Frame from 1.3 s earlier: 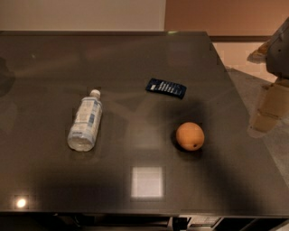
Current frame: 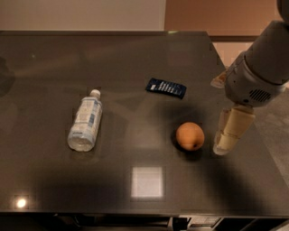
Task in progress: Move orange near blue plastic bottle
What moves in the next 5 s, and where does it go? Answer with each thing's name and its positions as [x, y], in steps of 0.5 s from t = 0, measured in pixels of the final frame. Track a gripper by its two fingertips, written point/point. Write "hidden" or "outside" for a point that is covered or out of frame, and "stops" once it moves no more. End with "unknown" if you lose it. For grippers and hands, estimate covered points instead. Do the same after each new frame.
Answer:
orange: [190, 136] [190, 136] [190, 136] [190, 136] [187, 132] [181, 124] [168, 112] [158, 104] [140, 111] [134, 114] [128, 117]
robot gripper: [219, 153]/[212, 84] [208, 159]/[200, 93] [199, 162]/[191, 104] [193, 157]/[185, 117] [188, 148]/[181, 120] [180, 139]/[175, 113] [166, 126]/[163, 101] [156, 117]/[154, 93] [139, 124]/[137, 99] [133, 127]/[131, 102] [127, 129]/[126, 105]

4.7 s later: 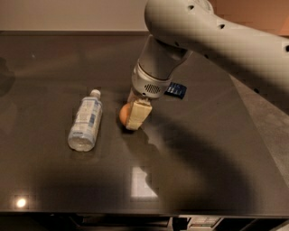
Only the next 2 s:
orange: [132, 115] [126, 118] [121, 120] [119, 119] [119, 118]
robot gripper: [131, 129]/[129, 103] [125, 130]/[124, 105] [119, 132]/[118, 107] stops

